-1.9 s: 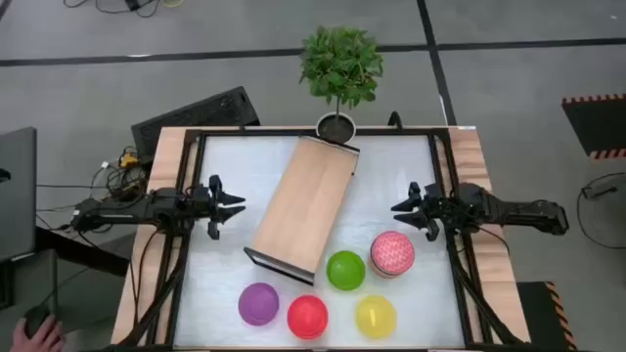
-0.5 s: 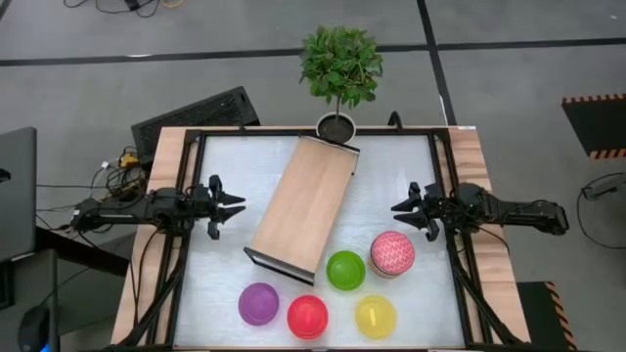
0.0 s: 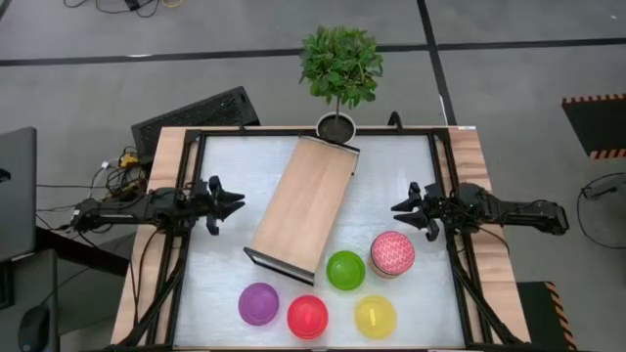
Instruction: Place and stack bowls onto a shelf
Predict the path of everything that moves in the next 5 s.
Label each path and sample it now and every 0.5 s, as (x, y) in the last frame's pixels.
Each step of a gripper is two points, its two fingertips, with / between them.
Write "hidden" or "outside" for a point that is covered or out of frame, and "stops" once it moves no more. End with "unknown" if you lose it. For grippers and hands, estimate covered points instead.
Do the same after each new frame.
robot's left gripper: (246, 199)/(246, 204) (225, 174)/(222, 178) (283, 169)/(283, 181) (357, 188)/(360, 202) (381, 204)/(384, 217) (381, 218)/(385, 229) (381, 226)/(386, 237) (380, 229)/(385, 240) stops
robot's right gripper: (394, 217)/(391, 209) (394, 217)/(391, 209) (394, 217)/(391, 209) (394, 216)/(391, 210) (394, 216)/(391, 210) (388, 202)/(388, 196) (384, 199)/(386, 194) stops

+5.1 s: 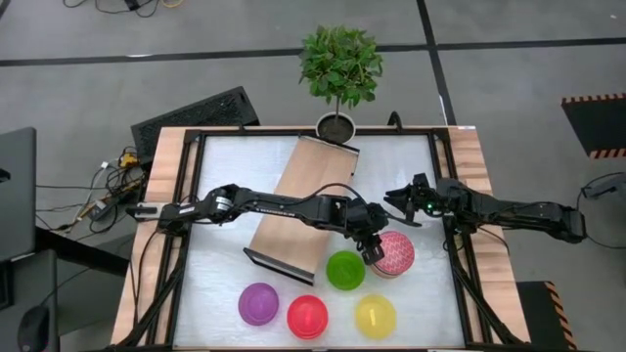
pink patterned bowl: (392, 252) (392, 253) (392, 254) (392, 253) (391, 250) (375, 233) (339, 200) (324, 185) (319, 178) (321, 169) (319, 171)
robot's left gripper: (378, 232)/(381, 240) (378, 242)/(379, 244) (383, 238)/(383, 238) (386, 230)/(386, 230) (384, 229)/(384, 229) (367, 215)/(367, 215) (325, 179)/(325, 179) (311, 171)/(311, 171) (309, 161)/(309, 161) stops

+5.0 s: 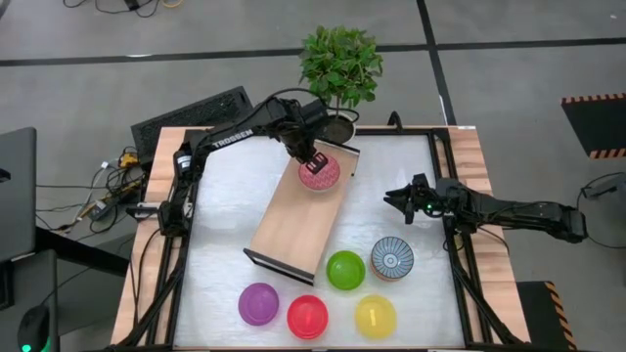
robot's left gripper: (308, 158)/(308, 158) (304, 155)/(311, 163) (319, 152)/(326, 163) (364, 194)/(369, 208) (379, 221)/(384, 234) (380, 231)/(385, 244) (380, 235)/(385, 248) (378, 235)/(382, 247) (378, 238)/(381, 249) stops

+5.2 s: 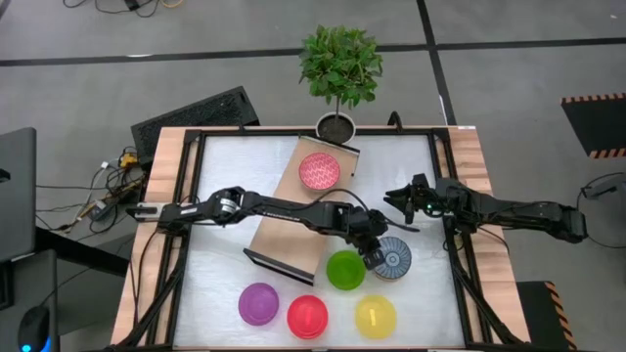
blue patterned bowl: (390, 257) (385, 258) (386, 252) (368, 217) (350, 186) (333, 175) (317, 164) (319, 168) stops
robot's left gripper: (379, 244)/(380, 246) (379, 244)/(379, 244) (379, 238)/(379, 238) (375, 218)/(375, 218) (328, 165)/(328, 165) (304, 150)/(304, 150) (304, 151)/(304, 151) (308, 156)/(308, 156) (307, 155)/(308, 157) (306, 149)/(313, 155) (313, 149)/(313, 150)

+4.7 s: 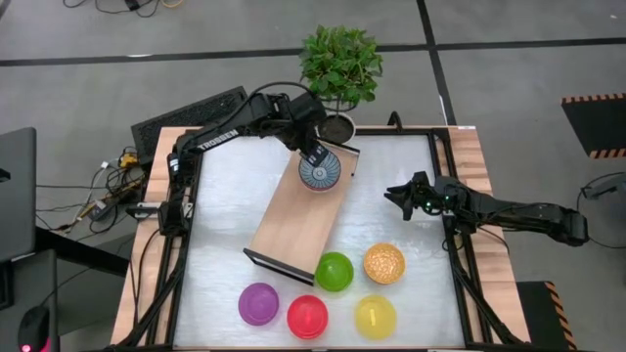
robot's left gripper: (307, 144)/(314, 150) (315, 152)/(315, 152) (314, 151)/(314, 151) (337, 155)/(338, 156) (388, 203)/(390, 218) (391, 233)/(392, 247) (383, 238)/(384, 252) (379, 238)/(379, 252) (377, 244)/(377, 254) (375, 247)/(375, 251) (374, 248)/(374, 249)

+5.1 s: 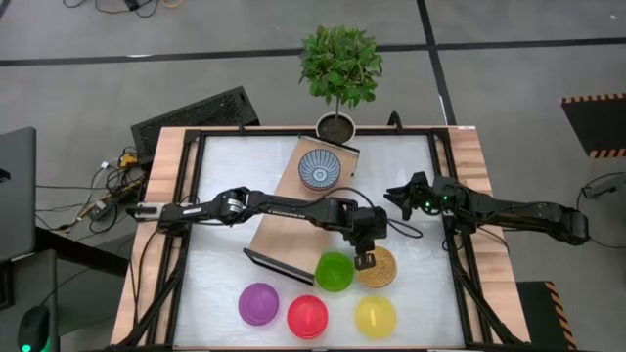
yellow patterned bowl: (376, 267) (381, 258) (387, 248) (363, 215) (339, 181) (319, 155) (318, 157) (316, 159) stops
robot's left gripper: (374, 249)/(374, 249) (376, 240)/(376, 240) (381, 230)/(381, 230) (365, 187)/(365, 187) (315, 145)/(315, 145) (304, 143)/(304, 143) (303, 147)/(303, 147) (303, 147)/(303, 147) (308, 153)/(308, 153) (305, 151)/(305, 151) (304, 150)/(306, 152)

